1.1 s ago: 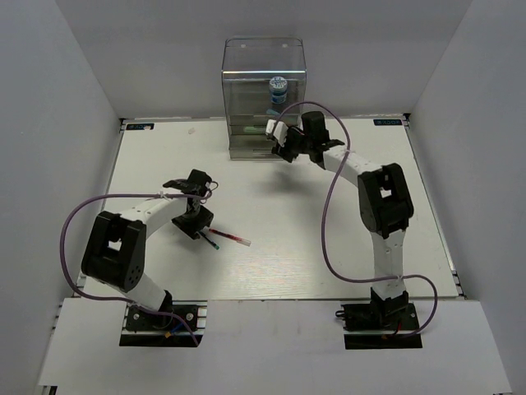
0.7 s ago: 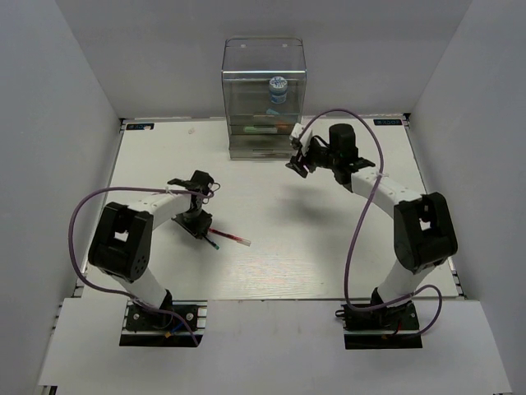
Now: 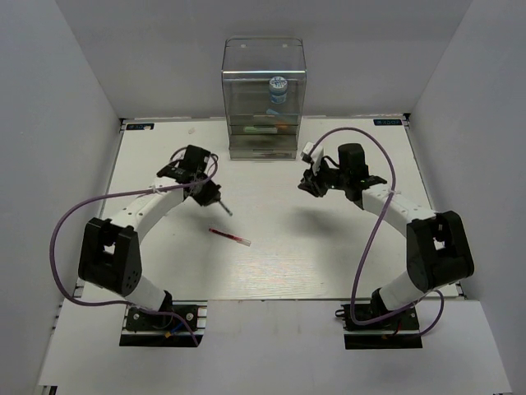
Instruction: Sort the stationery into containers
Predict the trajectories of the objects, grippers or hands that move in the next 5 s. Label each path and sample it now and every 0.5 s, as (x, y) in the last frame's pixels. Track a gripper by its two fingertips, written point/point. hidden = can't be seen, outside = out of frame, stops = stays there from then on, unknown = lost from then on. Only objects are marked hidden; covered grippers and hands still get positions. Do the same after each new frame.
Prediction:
green-capped dark pen: (219, 201) (248, 153) (256, 142) (257, 146) stops
red pen: (229, 237) (229, 237) (229, 237) (229, 237) (229, 237) (229, 237) (229, 237) (235, 220) (259, 157) (266, 136) (266, 145)
robot's left gripper: (217, 199)/(218, 199) (249, 150)/(249, 149) (254, 133)/(254, 132) (256, 146)/(257, 130) (252, 147)/(255, 131) (193, 221)/(203, 206) (176, 241)/(184, 224) (178, 240)/(186, 224) (191, 236)/(200, 221) (195, 233)/(205, 219) (199, 233)/(209, 219)
robot's right gripper: (298, 185)/(300, 181) (300, 191)/(300, 191) (302, 193)/(302, 192) (300, 196)/(304, 189) (291, 210)/(294, 199) (250, 238)/(249, 223) (232, 246)/(232, 233) (234, 232)/(234, 232) (265, 147)/(265, 147) (265, 143)/(265, 143) (265, 148)/(267, 140)

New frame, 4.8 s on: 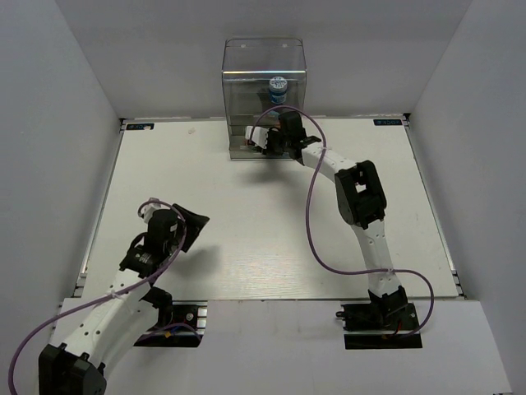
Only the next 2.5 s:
clear plastic drawer: (263, 147) (263, 147) (263, 147) (263, 140) (263, 134) (263, 134)
robot's left gripper: (197, 233)/(207, 218) (201, 232)/(211, 218) (201, 232)/(211, 218) (203, 233)/(214, 219) (204, 232)/(217, 215) (206, 220)/(222, 204)
robot's right gripper: (264, 148)/(265, 140) (263, 147)/(263, 147) (262, 161)/(262, 161) (268, 148)/(268, 148) (273, 145)/(273, 145) (272, 167)/(278, 149)

